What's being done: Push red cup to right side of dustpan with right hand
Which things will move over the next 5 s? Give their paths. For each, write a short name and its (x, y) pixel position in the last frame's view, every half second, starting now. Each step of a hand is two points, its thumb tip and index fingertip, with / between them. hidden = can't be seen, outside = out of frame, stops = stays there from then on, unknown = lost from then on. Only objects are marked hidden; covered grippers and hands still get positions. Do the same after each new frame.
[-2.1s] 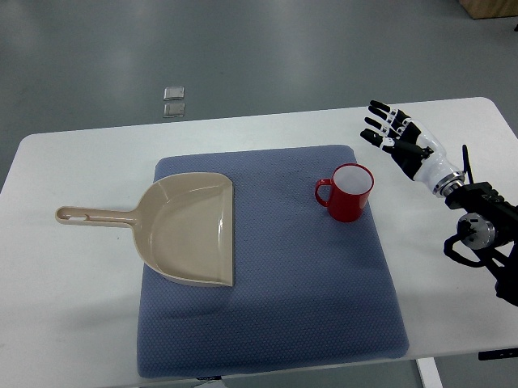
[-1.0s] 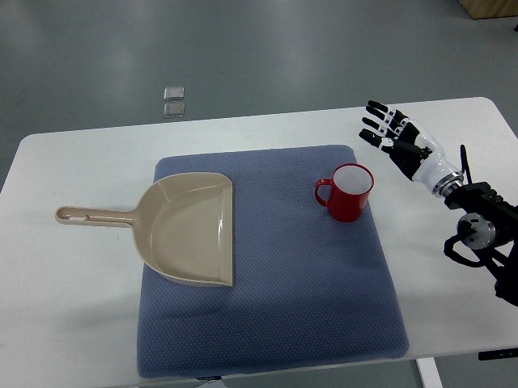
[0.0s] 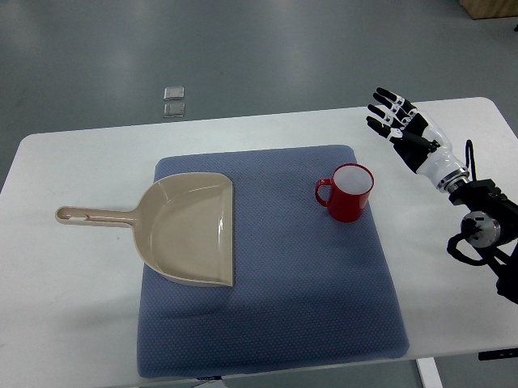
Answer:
black and white robot hand: (368, 122)/(377, 90) (360, 134)/(367, 104) (361, 150)/(365, 119) (370, 162)/(370, 130) (368, 171)/(367, 134) (359, 183)/(357, 142) (354, 193)/(351, 151) (351, 198)/(348, 156) (347, 200)/(344, 158) (342, 202)/(340, 159) (338, 204)/(336, 161)

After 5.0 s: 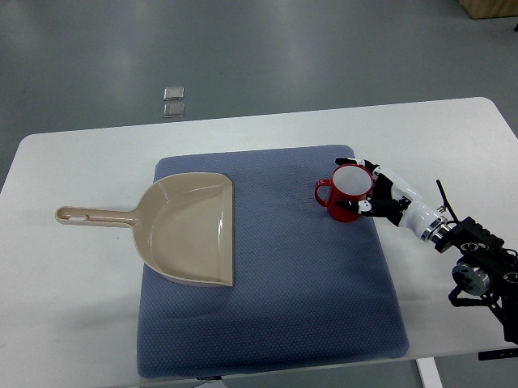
red cup: (346, 193) (337, 196) (324, 200) (304, 206) (285, 216) (267, 226) (256, 232) (252, 235) (250, 237) (248, 240) (247, 241)
black and white robot hand: (338, 204)/(336, 161) (328, 204)/(326, 163) (314, 206)/(312, 167) (295, 214)/(291, 173) (277, 224)/(272, 184) (260, 235)/(252, 194) (250, 242)/(240, 200) (245, 247)/(234, 204) (244, 249)/(233, 205) (242, 252)/(231, 206) (242, 255)/(230, 206)

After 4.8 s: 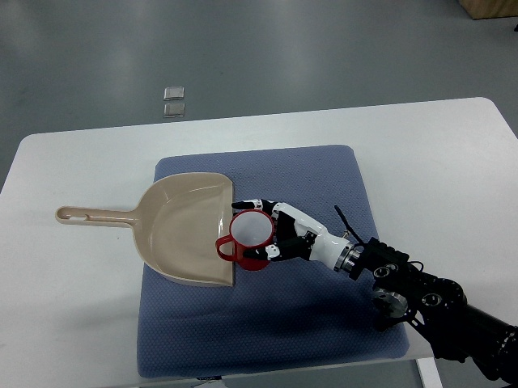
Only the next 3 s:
black and white robot hand: (243, 254)/(232, 205) (240, 256)/(227, 207) (255, 251)/(243, 203) (271, 246)/(258, 199) (293, 227)/(282, 181) (333, 177)/(342, 140) (358, 146)/(378, 116)

